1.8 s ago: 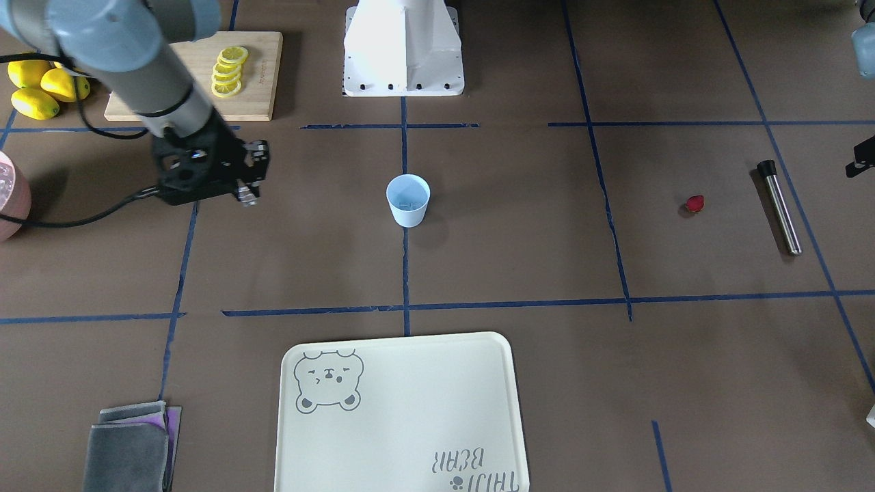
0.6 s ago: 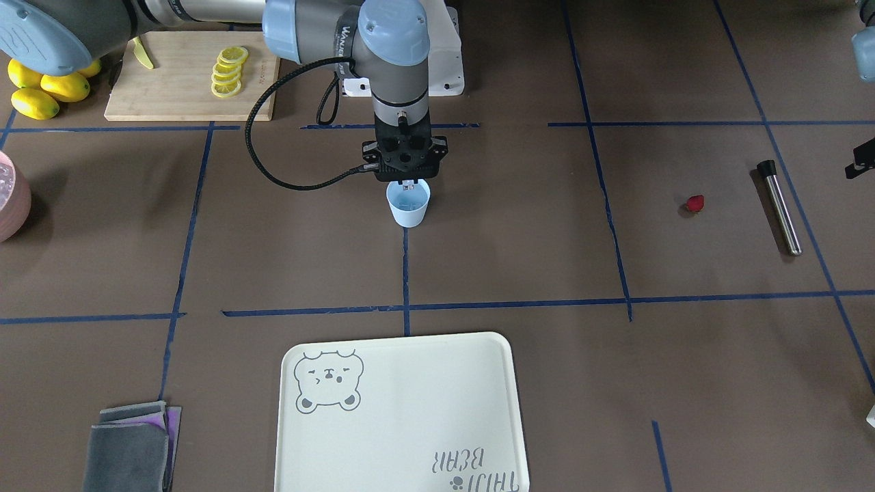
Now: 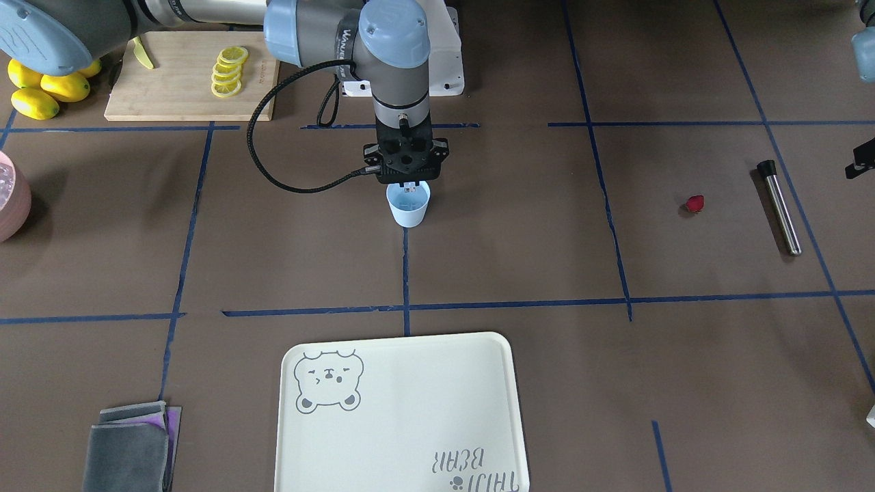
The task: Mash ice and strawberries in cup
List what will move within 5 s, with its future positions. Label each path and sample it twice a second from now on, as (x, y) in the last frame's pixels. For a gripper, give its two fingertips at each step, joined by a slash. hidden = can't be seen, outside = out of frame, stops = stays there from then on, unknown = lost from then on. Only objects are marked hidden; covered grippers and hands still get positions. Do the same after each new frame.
clear ice cube: (407, 186) (409, 194) (411, 203) stops
robot's left gripper: outside/(850, 174) outside/(850, 175) outside/(849, 175) (857, 187)/(806, 185) (760, 199)/(716, 204) (721, 199)/(680, 206) (725, 200)/(685, 205) (717, 201)/(681, 205) (709, 201)/(680, 204) (707, 201)/(684, 203) (702, 202)/(689, 203)
robot's right gripper: (414, 182)/(402, 184) (419, 181)/(397, 183) (431, 173)/(380, 178) (355, 175)/(297, 183) (182, 185)/(115, 200) (44, 201)/outside (11, 206)/outside stops

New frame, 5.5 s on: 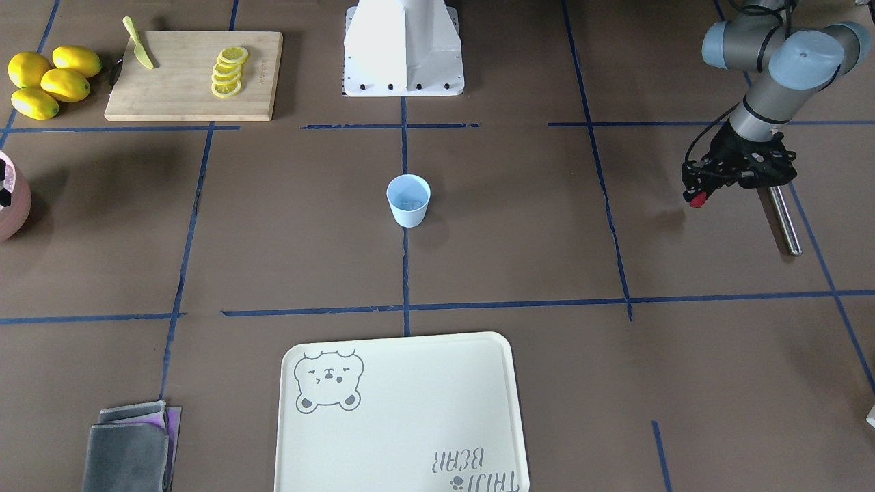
red strawberry: (697, 198) (596, 173) (507, 159) (447, 168) hidden hidden (408, 203) stops
robot's left gripper: (689, 184)/(675, 186) (607, 171)/(590, 174) (495, 156)/(478, 159) (435, 170)/(418, 171) (411, 177)/(395, 178) (411, 183)/(395, 184) (423, 186)/(396, 188) (456, 187)/(406, 190) (572, 197)/(520, 195) (715, 190)/(660, 184) (830, 172)/(773, 168)

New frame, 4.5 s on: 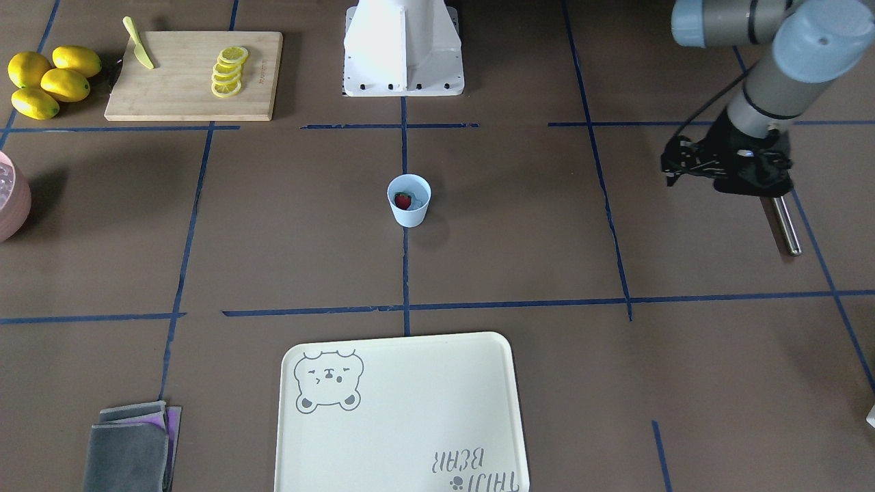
robot's left gripper: (722, 189)/(667, 183) (832, 172)/(775, 168) (845, 176)/(793, 172) (838, 195)/(793, 195) (817, 218)/(776, 221) (814, 225)/(772, 228) (813, 228)/(772, 230) (809, 229)/(773, 232) (805, 230)/(774, 232) (803, 231)/(775, 232) (796, 231)/(773, 232)

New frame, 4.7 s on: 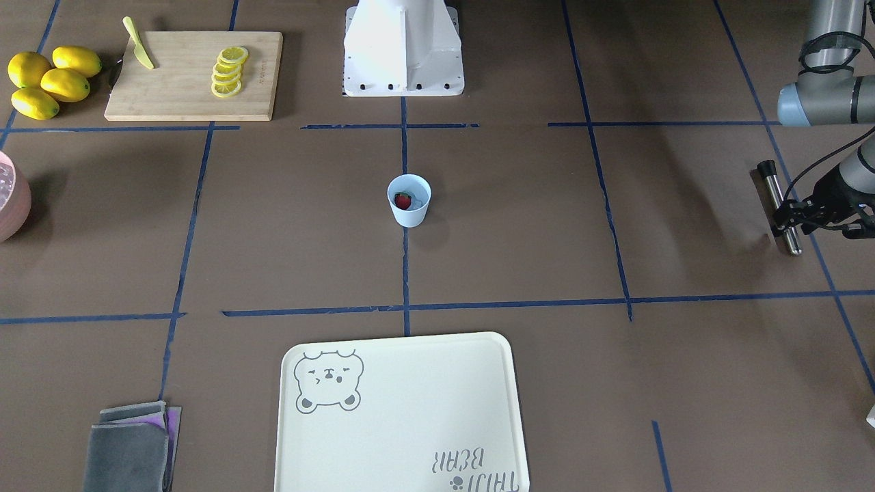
steel muddler with black tip: (781, 206) (777, 206) (773, 205) (772, 211) (772, 220) (772, 229) (700, 215) (583, 187) (467, 159) (440, 156) (434, 158)
robot's left gripper: (803, 231)/(774, 232) (792, 231)/(775, 232) (788, 231)/(775, 232) (786, 233)/(772, 231) (808, 245)/(790, 242) (801, 254)/(780, 250) (658, 238)/(639, 230) (503, 173)/(487, 159) (458, 163)/(443, 151) (439, 162)/(424, 150) (441, 156)/(424, 146)

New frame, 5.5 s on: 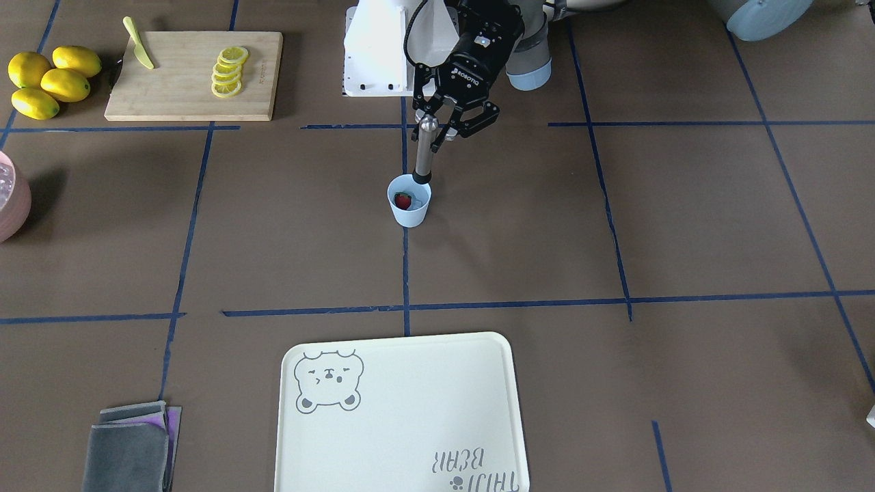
steel muddler with black tip: (425, 150) (420, 161) (415, 171) (411, 180) (407, 187) (409, 189) (410, 190) (410, 189) (414, 179) (419, 169) (458, 180)
robot's left gripper: (429, 151)/(413, 142) (421, 164)/(404, 155) (419, 172)/(402, 163) (412, 181)/(396, 173) (410, 191)/(394, 183) (412, 194)/(396, 186) (414, 194)/(398, 187) (413, 193)/(398, 185) (411, 175)/(394, 166) (422, 157)/(403, 147) (488, 221)/(469, 210)

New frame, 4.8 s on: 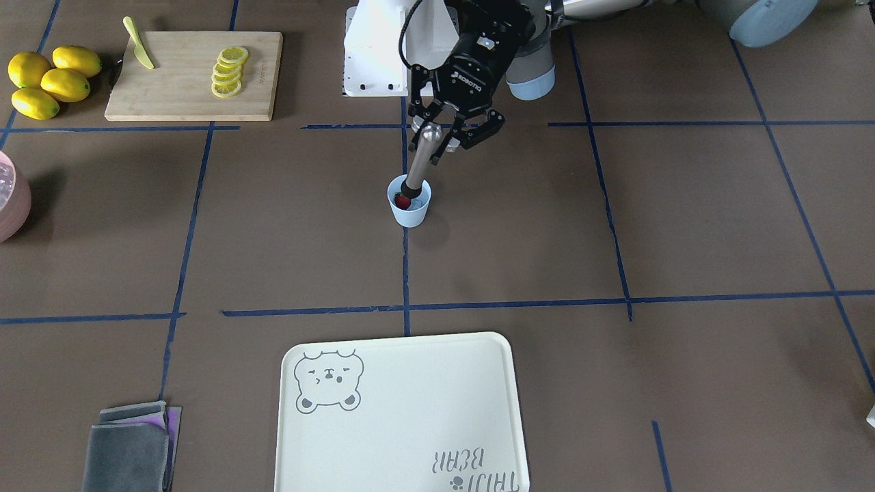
steel muddler with black tip: (421, 163) (515, 207) (609, 252) (670, 246) (720, 222) (771, 198) (781, 199) (788, 202) stops
robot's left gripper: (454, 189)/(435, 178) (556, 265)/(539, 254) (634, 295)/(618, 291) (713, 259)/(700, 260) (752, 222)/(740, 224) (785, 221)/(771, 221) (791, 223)/(777, 223) (799, 228)/(785, 228) stops

